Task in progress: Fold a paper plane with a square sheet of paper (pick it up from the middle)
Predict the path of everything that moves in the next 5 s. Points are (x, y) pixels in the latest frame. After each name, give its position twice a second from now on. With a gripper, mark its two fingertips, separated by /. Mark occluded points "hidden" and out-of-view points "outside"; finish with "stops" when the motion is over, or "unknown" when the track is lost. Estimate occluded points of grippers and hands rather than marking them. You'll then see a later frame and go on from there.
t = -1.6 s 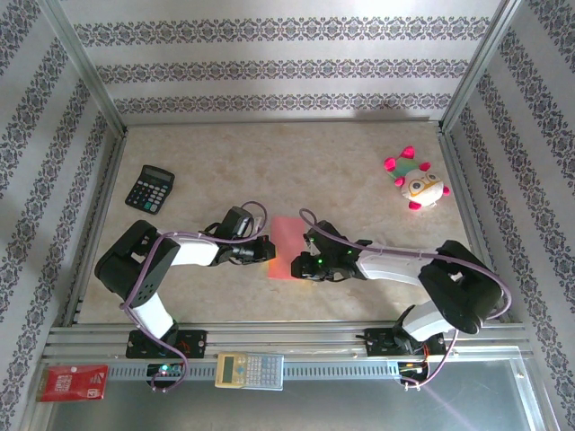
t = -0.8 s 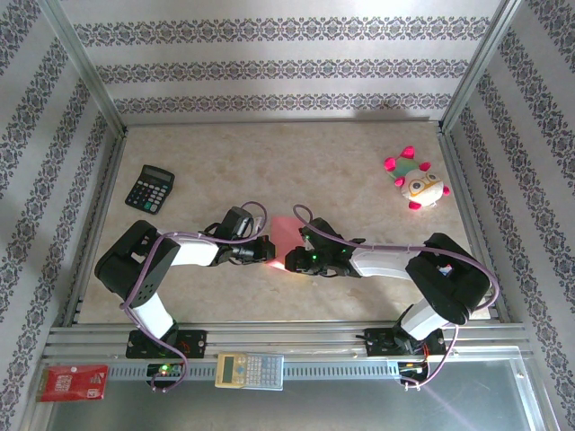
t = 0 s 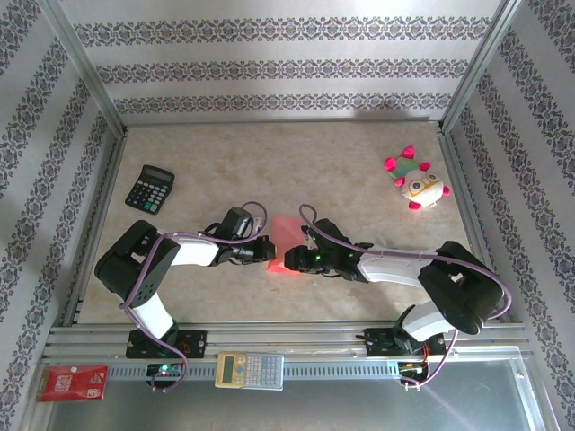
folded pink paper: (287, 244) (287, 245) (287, 245) (286, 246) (285, 248) (287, 251) (291, 255) stops
robot's left gripper: (276, 255)/(276, 255) (276, 255)/(276, 255) (276, 256)/(277, 255) (276, 255)/(277, 254) (276, 251)/(290, 260) (284, 261)/(293, 273) (294, 266)/(295, 267) (300, 275)/(300, 276) (290, 273)/(290, 274) (287, 267)/(287, 267) (286, 268)/(286, 268)
robot's right gripper: (285, 261)/(294, 263) (288, 253)/(297, 255) (289, 244)/(298, 246) (296, 243)/(297, 243) (298, 248)/(298, 248) (298, 248)/(298, 248) (301, 246)/(304, 249) (299, 231)/(303, 233) (301, 242)/(303, 243) stops

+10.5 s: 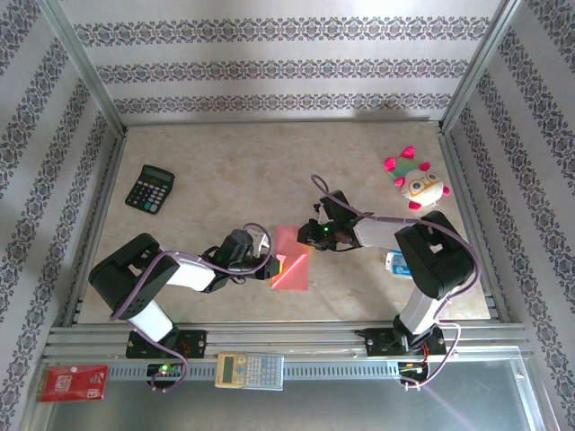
robot's right gripper: (298, 240)/(303, 242) (301, 249)/(305, 250) (283, 280)/(283, 280) (275, 284)/(275, 284) (273, 285)/(273, 285) (274, 285)/(274, 285) (276, 283)/(276, 283) (278, 281)/(278, 281) (279, 281)/(279, 281) (285, 276)/(285, 276) (292, 257)/(292, 257)

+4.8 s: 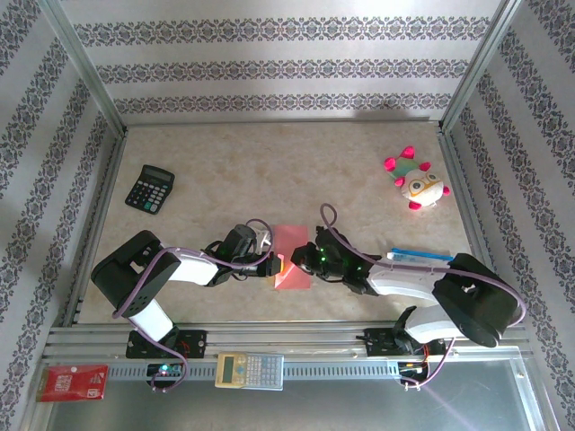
robot's left gripper: (282, 269)/(282, 269) (282, 269)/(283, 269) (283, 268)/(283, 268) (283, 268)/(283, 268) (283, 268)/(284, 268) (283, 268)/(284, 268) (284, 268)/(284, 268) (284, 268)/(284, 268) (284, 268)/(284, 268) (284, 266)/(288, 267) (270, 264)/(277, 265)
robot's right gripper: (291, 258)/(292, 258) (288, 260)/(289, 260) (295, 260)/(295, 260) (289, 263)/(289, 263) (294, 265)/(294, 265) (297, 257)/(297, 257) (302, 256)/(302, 256) (305, 248)/(305, 248) (294, 260)/(294, 260) stops

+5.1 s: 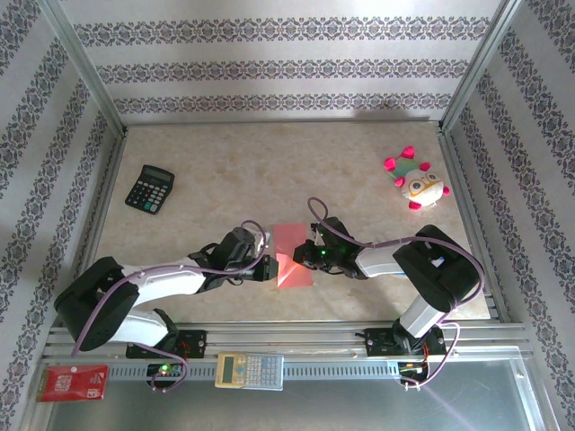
robot's left gripper: (277, 269)/(279, 269) (289, 279)/(290, 279) (288, 280)/(289, 280) (284, 285)/(284, 285) (281, 275)/(281, 275) (281, 281)/(282, 281) stops
robot's right gripper: (293, 258)/(293, 258) (293, 258)/(294, 258) (294, 258)/(294, 258) (294, 258)/(294, 258) (294, 258)/(294, 258) (294, 258)/(294, 258) (294, 258)/(294, 258) (287, 270)/(287, 270) (285, 275)/(285, 275) (291, 268)/(291, 268) (303, 254)/(303, 254)

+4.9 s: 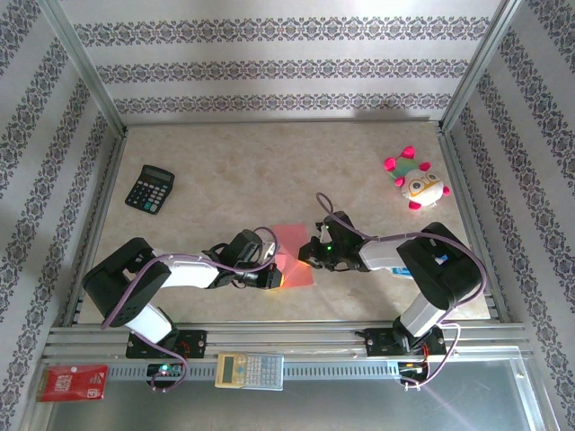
folded pink paper: (291, 256) (292, 255) (293, 253) (294, 253) (296, 252) (296, 251) (297, 251) (316, 233) (303, 241) (283, 256) (278, 258)
robot's left gripper: (281, 283)/(281, 283) (281, 280)/(283, 280) (284, 252)/(287, 252) (284, 255)/(284, 255) (287, 255)/(288, 255) (287, 254)/(288, 254) (287, 254)/(290, 254) (277, 228)/(288, 226) (238, 227)/(250, 222) (245, 238)/(254, 233) (264, 233)/(270, 228)
robot's right gripper: (299, 258)/(299, 258) (316, 242)/(316, 242) (304, 262)/(309, 263) (307, 277)/(314, 278) (307, 277)/(313, 278) (305, 273)/(310, 275) (308, 273)/(308, 273) (322, 255)/(322, 255) (299, 259)/(299, 259) (273, 274)/(275, 274) (272, 278)/(274, 277)

